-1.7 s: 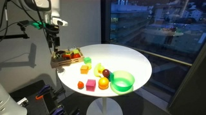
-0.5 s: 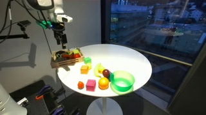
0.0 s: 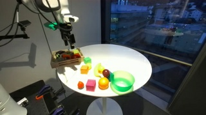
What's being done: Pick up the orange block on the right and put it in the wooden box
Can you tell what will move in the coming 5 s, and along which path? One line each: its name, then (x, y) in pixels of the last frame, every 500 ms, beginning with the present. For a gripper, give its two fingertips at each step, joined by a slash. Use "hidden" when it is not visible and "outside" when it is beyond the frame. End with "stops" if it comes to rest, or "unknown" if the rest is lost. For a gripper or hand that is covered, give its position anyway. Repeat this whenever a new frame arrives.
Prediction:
gripper: (72, 49)/(67, 46) (80, 51)/(73, 49) (86, 53)/(77, 51) (89, 57)/(80, 56) (90, 63)/(80, 61) (89, 65)/(79, 64) (89, 67)/(79, 66) (89, 67)/(79, 66) (89, 67)/(79, 67) (89, 68)/(79, 67) (88, 70)/(78, 69)

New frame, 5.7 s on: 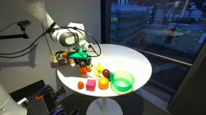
orange block: (84, 69) (81, 66) (78, 61) (76, 56) (74, 53) (74, 52) (74, 52) (72, 50) (72, 47) stops
yellow lemon: (89, 66) (87, 65) (85, 66) (84, 67) (84, 67) (85, 68) (84, 68) (83, 69) (85, 69) (86, 69) (86, 69)
gripper: (87, 69)/(81, 69) (84, 66)/(78, 65) (80, 60)/(75, 60) (79, 55)/(74, 55) (77, 52)/(72, 52) (76, 52)/(71, 52) (76, 52)/(71, 52) (75, 50)/(70, 50) (74, 46)/(69, 47) (75, 46)/(70, 47) (73, 46)/(68, 47)

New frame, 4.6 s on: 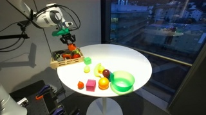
gripper: (74, 46)/(70, 47) (73, 47)/(68, 47) (74, 46)/(66, 47) (72, 47)/(64, 48) (73, 45)/(65, 45) (76, 43)/(67, 43) (75, 42)/(67, 41) (70, 43)/(61, 40) (68, 40)/(59, 37) (68, 34)/(60, 31) (69, 33)/(61, 30)

